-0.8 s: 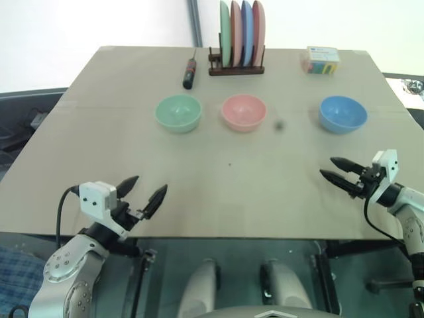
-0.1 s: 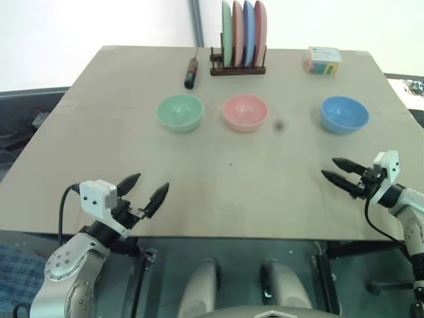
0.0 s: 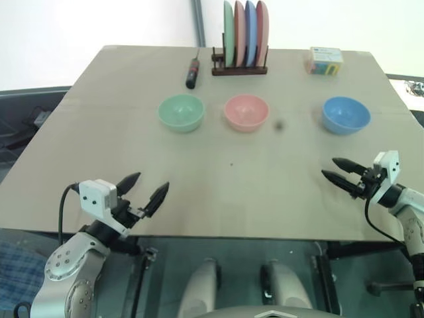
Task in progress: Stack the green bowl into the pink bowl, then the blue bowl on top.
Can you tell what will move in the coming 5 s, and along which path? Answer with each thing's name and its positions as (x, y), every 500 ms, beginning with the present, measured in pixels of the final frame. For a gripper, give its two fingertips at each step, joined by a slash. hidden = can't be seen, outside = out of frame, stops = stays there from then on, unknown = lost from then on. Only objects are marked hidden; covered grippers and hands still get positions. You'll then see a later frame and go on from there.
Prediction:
pink bowl: (244, 113) (244, 113) (244, 113) (244, 113) (244, 113) (243, 111) (250, 133) (256, 152) stops
left gripper: (140, 172)/(169, 182) (143, 171)/(170, 180) (150, 157)/(176, 168) (158, 156)/(185, 170) (161, 161)/(188, 177) (162, 161)/(190, 177) (165, 160)/(192, 177) (170, 156)/(196, 173) (169, 136)/(195, 151) (167, 120)/(190, 134) (181, 120)/(200, 134)
right gripper: (332, 159)/(321, 170) (332, 152)/(317, 167) (284, 134)/(273, 158) (234, 112)/(228, 142) (228, 110)/(222, 135) (235, 117)/(230, 132) (248, 147)/(246, 157) (255, 152)/(257, 175) (278, 120)/(274, 149) (297, 104)/(287, 129) (300, 103)/(289, 128)

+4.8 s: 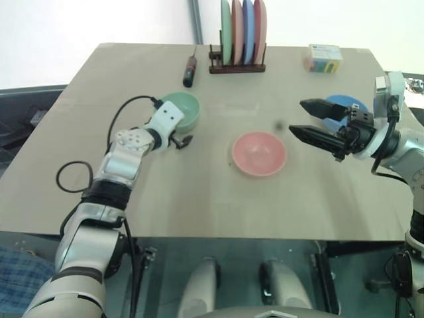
green bowl: (178, 112) (197, 107) (217, 102) (268, 123) (260, 151) stops
blue bowl: (343, 115) (343, 115) (343, 115) (343, 115) (342, 114) (336, 111) (339, 111) (339, 108) (301, 127) (264, 146) (260, 152)
left gripper: (172, 121)/(193, 136) (196, 118)/(211, 131) (220, 116)/(230, 127) (267, 137)/(270, 152) (258, 125)/(258, 154) (198, 99)/(219, 117) (185, 133)/(205, 150) (182, 129)/(203, 148) (186, 131)/(206, 151) (191, 132)/(209, 153) (179, 143)/(198, 161)
right gripper: (299, 103)/(289, 127) (300, 104)/(289, 129) (301, 106)/(289, 131) (301, 106)/(289, 133) (304, 107)/(290, 133) (314, 112)/(299, 135) (322, 117)/(312, 133) (325, 118)/(320, 127) (295, 125)/(293, 138) (264, 133)/(266, 150) (288, 131)/(285, 158)

